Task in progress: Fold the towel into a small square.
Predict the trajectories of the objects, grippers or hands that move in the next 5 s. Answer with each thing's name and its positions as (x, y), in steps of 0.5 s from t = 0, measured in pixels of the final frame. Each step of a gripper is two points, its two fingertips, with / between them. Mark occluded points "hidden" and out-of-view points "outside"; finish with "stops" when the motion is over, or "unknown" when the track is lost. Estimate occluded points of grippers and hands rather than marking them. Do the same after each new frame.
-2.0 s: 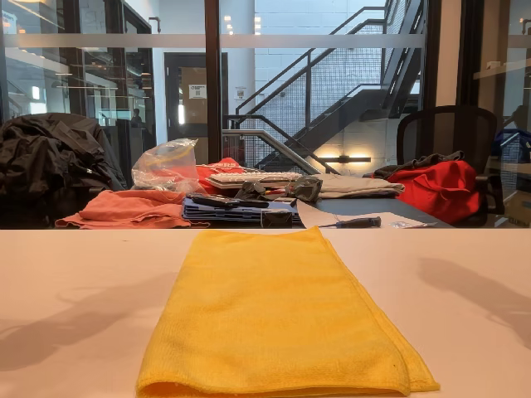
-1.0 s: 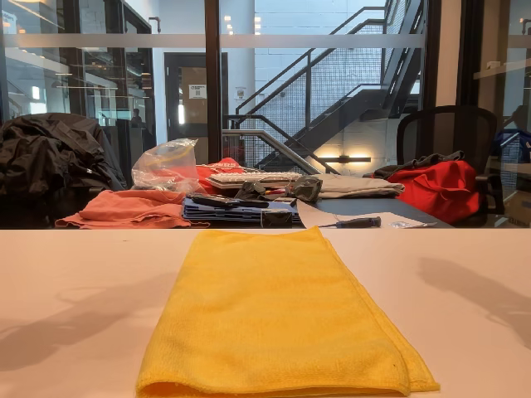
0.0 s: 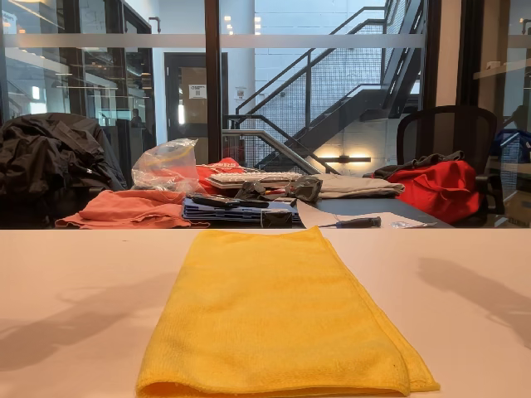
left gripper: outside outside outside outside outside outside outside outside outside (138, 88)/(180, 51) (106, 260)/(168, 261)

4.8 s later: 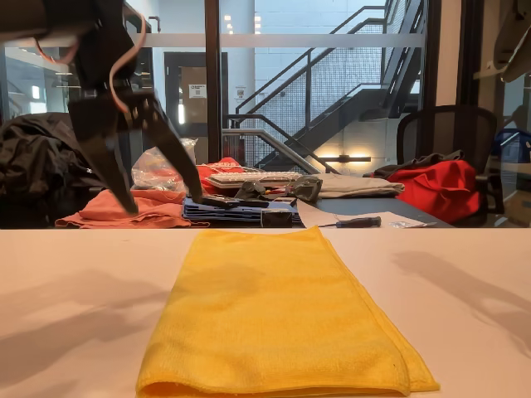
yellow towel: (275, 319) (275, 319) (278, 320) (277, 320) (276, 321) (269, 324) (265, 328) (263, 323) (253, 301) (242, 277) (242, 278)
left gripper: (134, 212)/(198, 200) (63, 332)/(123, 353) (118, 349)/(168, 364) (125, 359)/(174, 373) (133, 368)/(181, 382) (122, 385)/(148, 392) (122, 347)/(138, 352) (156, 270)/(172, 271) (174, 227)/(185, 225) (167, 217)/(175, 214) (161, 235)/(179, 224)
right gripper: (505, 80)/(498, 67) (513, 113)/(496, 104) (512, 120)/(496, 111) (499, 120)/(483, 111) (486, 120)/(469, 110) (490, 120)/(473, 110) (507, 121)/(491, 112) (513, 123)/(497, 114) stops

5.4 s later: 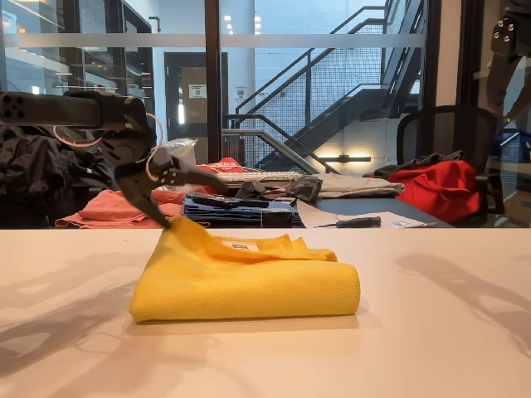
left gripper: (168, 227)/(227, 187) (135, 199)/(207, 129) (83, 146)/(147, 90) (31, 94)/(87, 52) (20, 95)/(81, 12) (18, 102)/(78, 1) (14, 108)/(80, 48) (19, 105)/(66, 76) (19, 90)/(55, 70) (13, 78)/(50, 58) (8, 70)/(43, 48)
right gripper: (508, 122)/(492, 113) (504, 122)/(487, 114) (434, 161)/(412, 149) (363, 200)/(338, 184) (326, 223)/(298, 204) (330, 224)/(303, 204) (328, 223)/(301, 204) (332, 234)/(305, 216) (324, 243)/(300, 225) (304, 232)/(291, 222) (296, 235)/(291, 231)

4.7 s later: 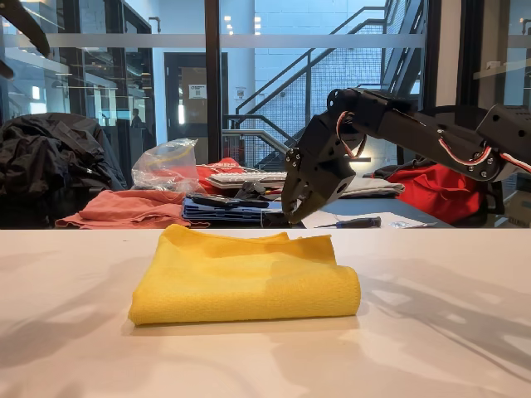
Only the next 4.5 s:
left gripper: (11, 76)/(47, 56) (6, 65)/(41, 44) (6, 59)/(39, 38) (5, 59)/(39, 37) (2, 52)/(36, 28) (6, 51)/(40, 27) (8, 51)/(41, 28) (24, 61)/(57, 38) (97, 99)/(128, 78) (154, 130)/(184, 109)
right gripper: (295, 222)/(289, 218) (298, 244)/(292, 239) (299, 258)/(293, 252) (319, 269)/(313, 264) (336, 305)/(326, 301) (335, 310)/(326, 306) (312, 245)/(304, 240) (307, 143)/(302, 137) (322, 135)/(317, 128) (334, 128)/(329, 121)

